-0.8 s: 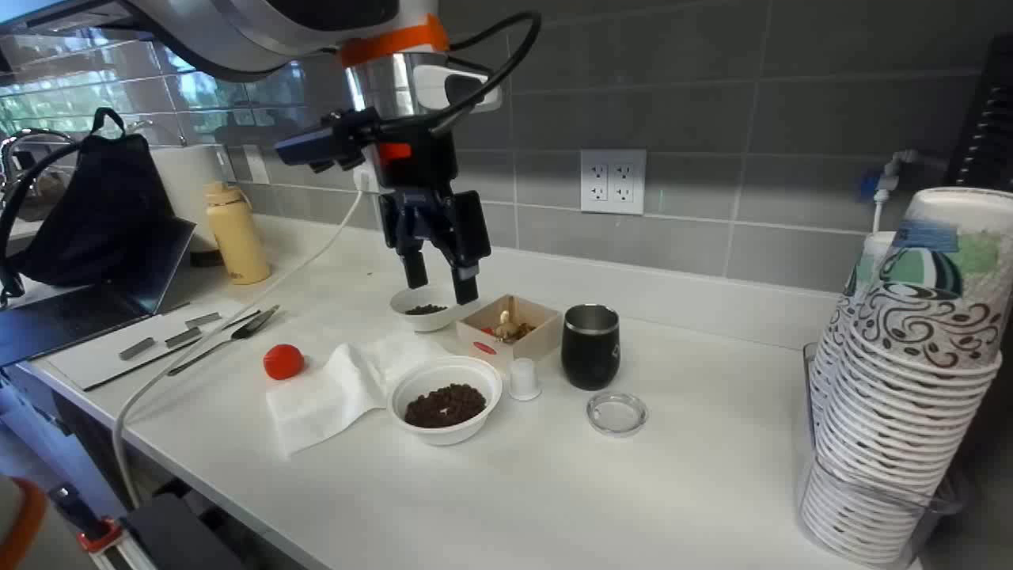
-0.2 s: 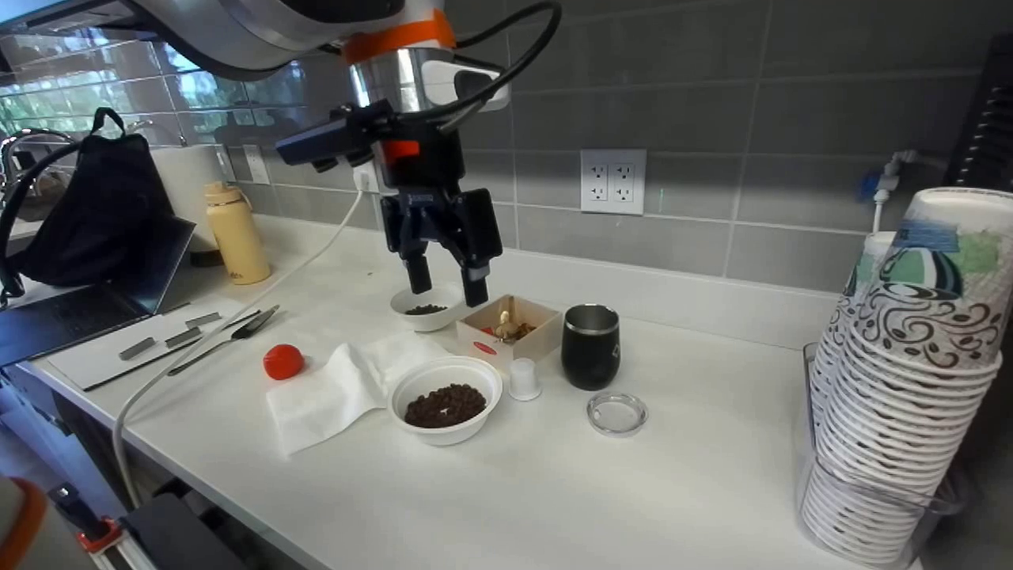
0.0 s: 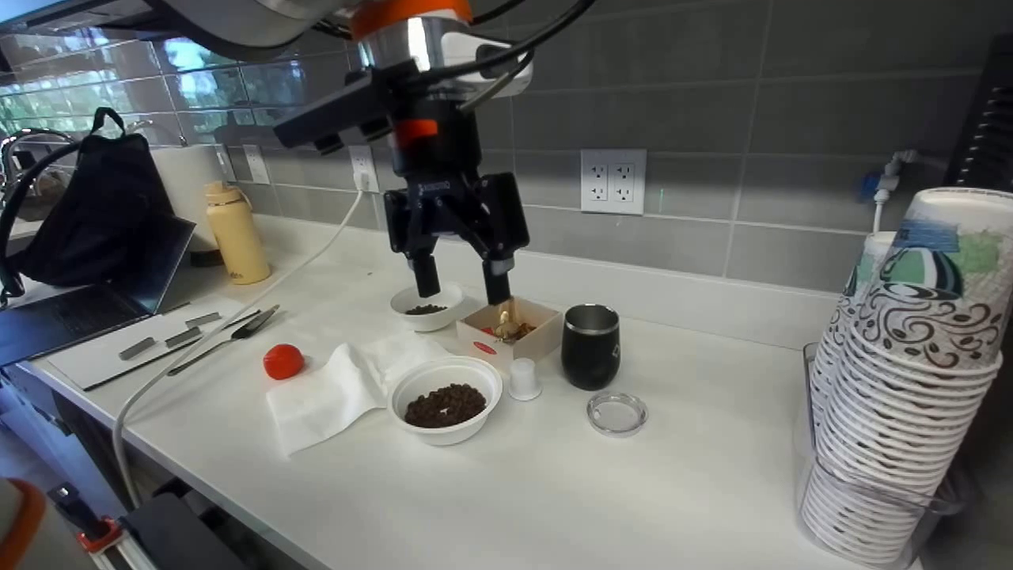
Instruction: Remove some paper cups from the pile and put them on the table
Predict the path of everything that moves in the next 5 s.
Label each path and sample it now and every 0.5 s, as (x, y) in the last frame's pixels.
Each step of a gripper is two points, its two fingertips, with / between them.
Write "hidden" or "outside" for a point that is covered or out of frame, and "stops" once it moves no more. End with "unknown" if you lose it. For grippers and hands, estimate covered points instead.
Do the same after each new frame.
short stack of patterned paper cups: (937, 296) (937, 296) (937, 296) (937, 296) (937, 296) (937, 296) (932, 298) (934, 305) (944, 306) (965, 257) (980, 146)
patterned paper cup: (924, 329) (924, 329) (924, 329) (924, 329) (924, 329) (924, 329) (920, 331) (922, 338) (932, 338) (958, 294) (981, 198)
gripper: (501, 302)/(435, 297) (642, 244)/(504, 270) (880, 160)/(687, 222) (964, 157)/(787, 219) (948, 167)/(795, 217) (960, 183)/(816, 229) (968, 218)/(829, 256) (963, 228)/(896, 247) (942, 244)/(921, 249) (946, 179)/(928, 184) (929, 61)/(912, 69)

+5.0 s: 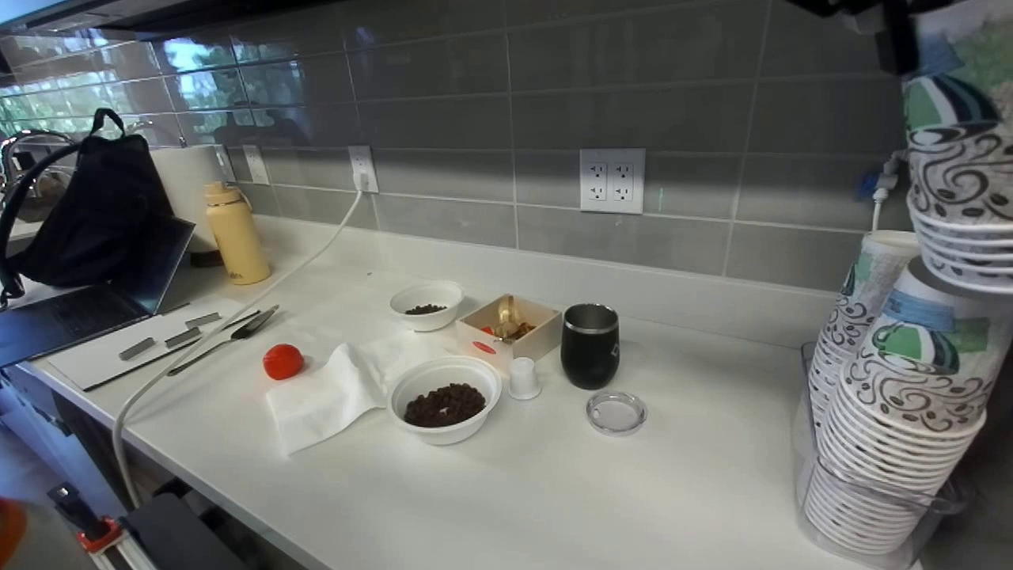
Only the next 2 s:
short stack of patterned paper cups: (980, 146) (803, 146) (747, 241) (702, 339) (684, 391)
patterned paper cup: (981, 198) (819, 410) (742, 473) (674, 521) (674, 521)
gripper: (929, 61)/(912, 69) (725, 83)/(712, 88) (663, 196)/(653, 199) (653, 283)/(644, 283) (642, 330)/(633, 330)

